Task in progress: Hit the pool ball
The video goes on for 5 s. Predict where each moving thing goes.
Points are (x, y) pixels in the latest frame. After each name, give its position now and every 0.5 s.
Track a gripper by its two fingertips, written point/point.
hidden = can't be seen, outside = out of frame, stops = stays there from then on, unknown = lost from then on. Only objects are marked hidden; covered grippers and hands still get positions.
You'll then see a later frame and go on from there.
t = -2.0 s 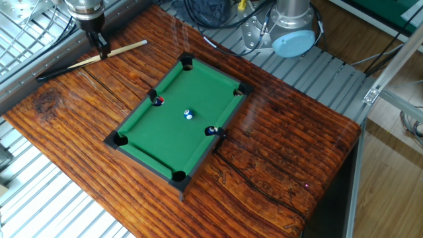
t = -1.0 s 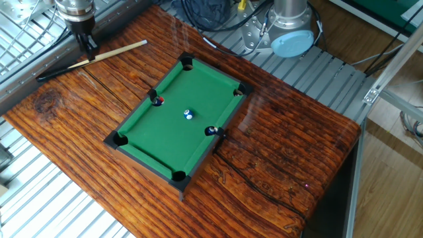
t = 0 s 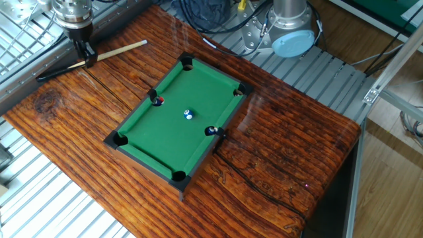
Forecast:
wooden pool cue with black handle: (92, 61) (93, 63) (93, 64) (93, 64) (95, 65) (98, 69) (100, 72) stops
gripper: (91, 69)/(84, 60) (90, 71)/(85, 65) (89, 69)/(88, 68) (88, 67)/(88, 67) (90, 68)/(90, 68) (91, 72)/(91, 72) (90, 77)/(86, 70) (86, 79)/(78, 68) (83, 82)/(72, 68) (85, 87)/(70, 68) (85, 88)/(70, 69)

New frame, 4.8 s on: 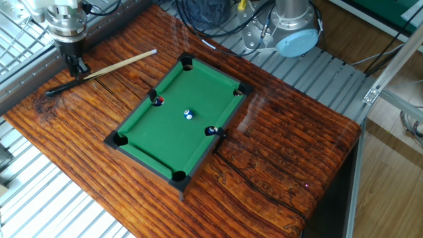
wooden pool cue with black handle: (100, 72) (100, 72) (100, 72) (100, 72) (100, 72) (100, 72) (100, 72) (102, 73) (107, 66) (108, 59) (107, 57)
gripper: (85, 87)/(71, 69) (83, 87)/(69, 69) (82, 89)/(71, 75) (81, 89)/(74, 79) (82, 88)/(77, 80) (81, 89)/(76, 80) (83, 89)/(78, 81) (86, 87)/(84, 84) (91, 80)/(91, 80) (91, 75)/(91, 74) (84, 70)/(84, 70)

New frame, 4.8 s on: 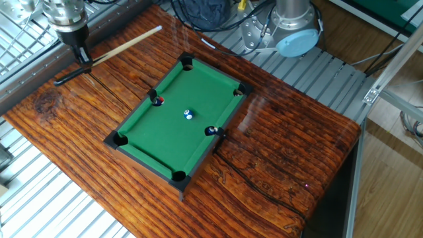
wooden pool cue with black handle: (107, 56) (106, 58) (105, 60) (106, 60) (109, 59) (108, 54) (98, 51) (99, 55) (103, 62) (108, 74) (105, 85)
gripper: (87, 71)/(87, 71) (78, 69)/(78, 69) (78, 71)/(78, 71) (84, 71)/(84, 71) (87, 70)/(86, 70) (87, 67)/(87, 67) (82, 66)/(82, 66) (81, 69)/(81, 69) (87, 79)/(86, 79) (89, 89)/(89, 88) (83, 97)/(83, 97)

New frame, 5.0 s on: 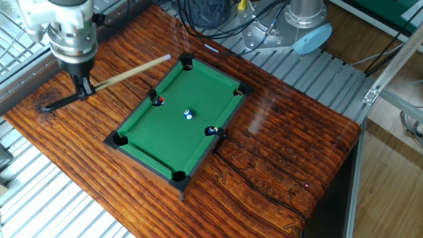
wooden pool cue with black handle: (105, 85) (110, 92) (115, 96) (120, 91) (118, 92) (113, 97) (108, 101) (106, 98) (104, 99) (105, 100) (103, 102)
gripper: (83, 97)/(83, 97) (85, 106)/(85, 105) (89, 105)/(89, 104) (97, 99)/(97, 99) (90, 100)/(89, 100) (81, 105)/(81, 104) (81, 108)/(81, 108) (81, 105)/(81, 105) (76, 107)/(76, 106) (81, 108)/(81, 108) (81, 111)/(80, 111)

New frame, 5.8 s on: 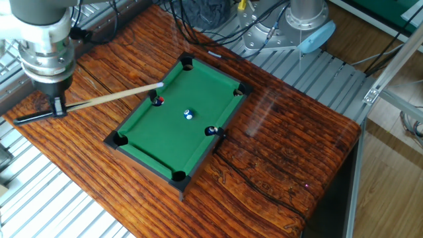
wooden pool cue with black handle: (87, 104) (83, 113) (78, 121) (75, 128) (78, 133) (84, 138) (84, 137) (83, 133) (84, 130) (85, 130) (88, 135)
gripper: (60, 112)/(60, 112) (54, 122)/(54, 121) (47, 131)/(47, 131) (42, 137)/(42, 137) (49, 142)/(49, 142) (55, 147)/(55, 146) (56, 146)/(56, 145) (56, 141)/(56, 141) (57, 141)/(57, 140) (59, 141)/(59, 140) (61, 146)/(61, 146)

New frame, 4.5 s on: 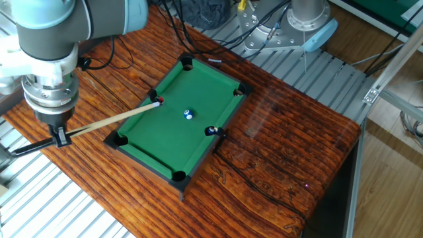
wooden pool cue with black handle: (85, 130) (88, 135) (86, 143) (86, 149) (89, 152) (93, 153) (95, 153) (97, 153) (98, 155) (102, 155) (108, 155)
gripper: (59, 141)/(59, 140) (61, 146)/(61, 146) (57, 152)/(57, 152) (58, 160)/(58, 159) (62, 163)/(62, 162) (66, 164)/(66, 164) (71, 165)/(70, 164) (72, 165)/(71, 165) (70, 167)/(70, 167) (74, 167)/(73, 167) (79, 169)/(79, 169)

